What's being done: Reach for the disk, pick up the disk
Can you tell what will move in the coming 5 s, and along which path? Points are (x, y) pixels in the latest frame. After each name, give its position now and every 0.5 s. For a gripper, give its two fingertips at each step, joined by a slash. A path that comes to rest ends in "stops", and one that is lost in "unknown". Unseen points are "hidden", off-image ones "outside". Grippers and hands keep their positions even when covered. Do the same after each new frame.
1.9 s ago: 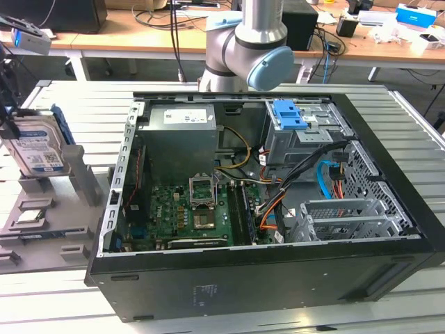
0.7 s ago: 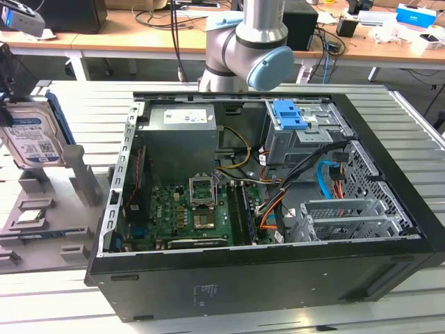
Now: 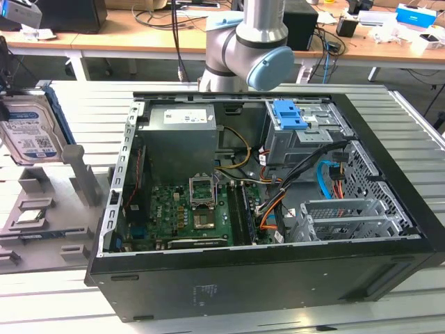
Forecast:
hard disk in blue caddy: (31, 127) (29, 121) (27, 116) (25, 111) (24, 106) (22, 101) (19, 95) (16, 88) (13, 80) (9, 69) (4, 54)
black two-finger gripper: (1, 120)/(6, 113) (1, 114)/(4, 108) (0, 111)/(3, 104) outside outside outside outside outside outside outside outside

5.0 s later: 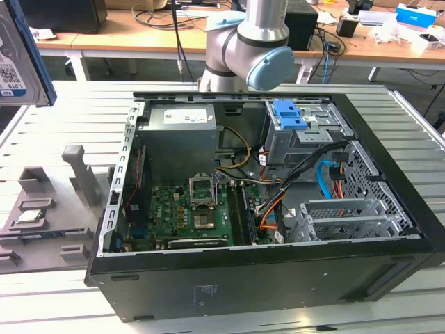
hard disk in blue caddy: (4, 54) (2, 46) (1, 41) (3, 41) (6, 41) (17, 41) (29, 42) (42, 42) (54, 43) (67, 43) (81, 43)
black two-finger gripper: outside outside outside outside outside outside outside outside outside (31, 23)/(36, 18) (47, 24)/(52, 18)

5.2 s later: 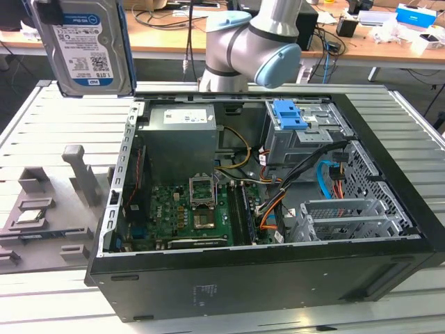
hard disk in blue caddy: (85, 43) (97, 43) (112, 44) (123, 44) (131, 44) (137, 44) (137, 45) (138, 47) (138, 48) stops
black two-finger gripper: (52, 24)/(57, 18) (65, 24)/(70, 19) (83, 25)/(88, 19) (95, 25)/(99, 19) (104, 25)/(108, 19) (111, 25)/(114, 20) (111, 27)/(114, 21) (111, 28)/(115, 22) (111, 30)/(115, 23) stops

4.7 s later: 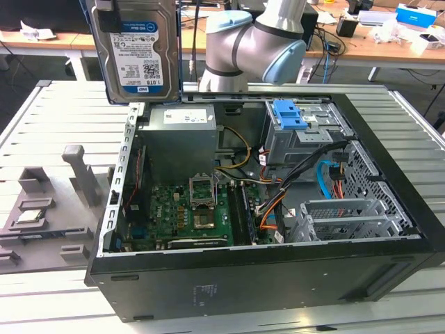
hard disk in blue caddy: (138, 50) (138, 52) (137, 53) (137, 55) (137, 56) (137, 58) (137, 60) (136, 63) (136, 65) (136, 68) (135, 71)
black two-finger gripper: (111, 31)/(115, 25) (111, 33)/(115, 27) (111, 35)/(114, 29) (110, 37)/(114, 30) (110, 38)/(114, 31) (110, 40)/(113, 33) (109, 42)/(113, 35) (108, 45)/(112, 37) (108, 47)/(112, 39) (106, 50)/(111, 42) (105, 54)/(109, 45)

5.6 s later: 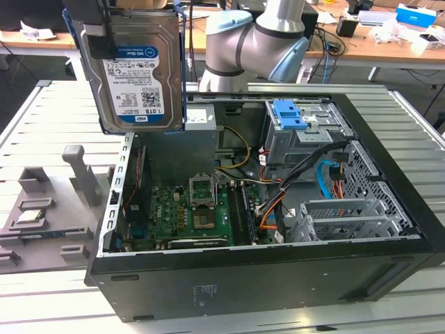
hard disk in blue caddy: (134, 75) (133, 78) (133, 81) (132, 83) (132, 85) (131, 88) (130, 91) (129, 95) (129, 100) (127, 106) (126, 113)
black two-finger gripper: (104, 58)/(108, 49) (102, 61)/(106, 53) (101, 64)/(105, 56) (100, 67)/(104, 58) (99, 70)/(103, 60) (98, 73)/(102, 63) (96, 75)/(101, 66) (94, 80)/(100, 70) (92, 86)/(97, 75) (89, 92)/(95, 81) (87, 99)/(93, 88)

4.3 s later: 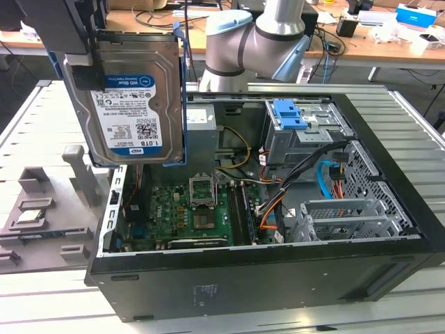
hard disk in blue caddy: (128, 104) (127, 110) (125, 117) (124, 123) (123, 130) (122, 136) (121, 143) (123, 148) (141, 148) (157, 147) (170, 147)
black two-finger gripper: (90, 89)/(96, 79) (88, 96)/(93, 85) (85, 103)/(91, 91) (82, 110)/(89, 98) (80, 117)/(86, 104) (77, 124)/(84, 111) (75, 131)/(82, 118) (77, 137)/(84, 123) (97, 137)/(103, 123) (115, 137)/(120, 123) (130, 137)/(134, 123)

